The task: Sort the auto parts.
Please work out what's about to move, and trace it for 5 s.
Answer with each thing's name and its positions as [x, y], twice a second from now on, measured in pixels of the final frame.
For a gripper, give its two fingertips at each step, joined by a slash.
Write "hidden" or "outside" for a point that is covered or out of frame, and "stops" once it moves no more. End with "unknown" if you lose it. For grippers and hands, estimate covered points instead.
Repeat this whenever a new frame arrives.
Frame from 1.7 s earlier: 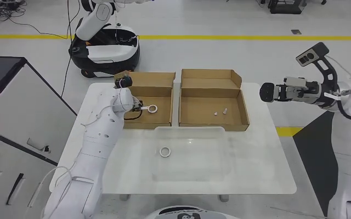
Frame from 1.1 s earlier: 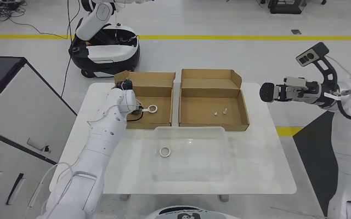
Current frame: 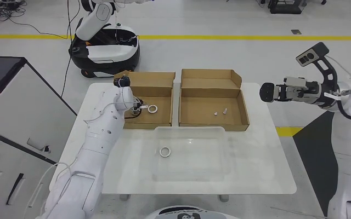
robot's left gripper: [119, 107]/[147, 103] [118, 97]/[149, 100] [128, 94]/[157, 111] [138, 95]/[163, 118] [170, 104]/[183, 138] [171, 117]/[172, 154] [172, 121]/[171, 157] [174, 130]/[170, 165] [172, 136]/[170, 162] [168, 139]/[168, 160] [166, 140]/[166, 156]

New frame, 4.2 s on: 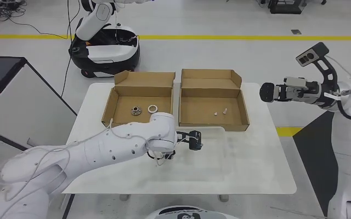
silver metal ring: hidden hidden hidden [174, 160] [174, 160] [174, 160] [174, 160] [173, 159] [175, 158] [176, 153] [176, 151]
robot's left gripper: [171, 138]/[170, 161] [167, 139]/[167, 158] [165, 139]/[165, 155] [172, 144]/[171, 162] [173, 150]/[173, 164] [173, 148]/[172, 162] [173, 148]/[173, 162] [173, 153]/[173, 159] [174, 154]/[174, 155] [177, 148]/[177, 148] [176, 145]/[176, 146]

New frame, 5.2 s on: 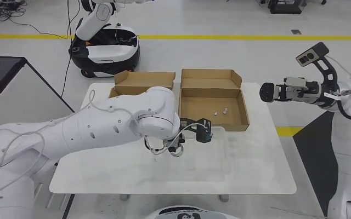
silver metal ring: [176, 151] [180, 146] [183, 142] [186, 140] [184, 142] [168, 128] [127, 103] [88, 89] [141, 95] [130, 93] [139, 97]
robot's left gripper: [177, 145]/[176, 146] [194, 132]/[195, 133] [197, 129]/[197, 130] [195, 133]/[195, 134] [196, 135]/[196, 136] [188, 119]/[188, 120] [132, 84]/[130, 85] [111, 78]/[109, 79] [157, 87]/[156, 88] [123, 78]/[122, 79] [171, 95]/[170, 95]

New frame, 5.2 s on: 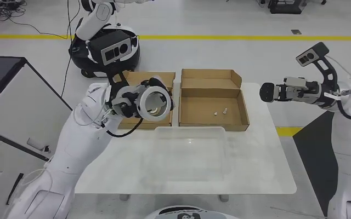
silver metal ring: [154, 103] [138, 98] [143, 95] [163, 81] [160, 81] [158, 81] [155, 80] [143, 84] [124, 93] [123, 98] [122, 103]
robot's left gripper: [169, 97]/[169, 97] [155, 91]/[154, 91] [156, 90]/[155, 90] [175, 80]/[175, 81] [170, 75]/[170, 75] [160, 82]/[160, 82] [158, 79]/[158, 79] [141, 87]/[141, 87] [122, 94]/[122, 94] [118, 98]/[118, 99] [118, 103]/[119, 103]

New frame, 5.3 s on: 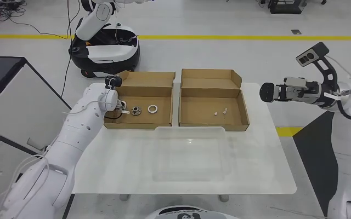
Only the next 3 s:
robot's left gripper: [118, 106]/[118, 106] [119, 108]/[119, 108] [109, 106]/[128, 110] [107, 98]/[135, 101] [123, 88]/[149, 95] [134, 88]/[152, 104] [131, 84]/[143, 105]

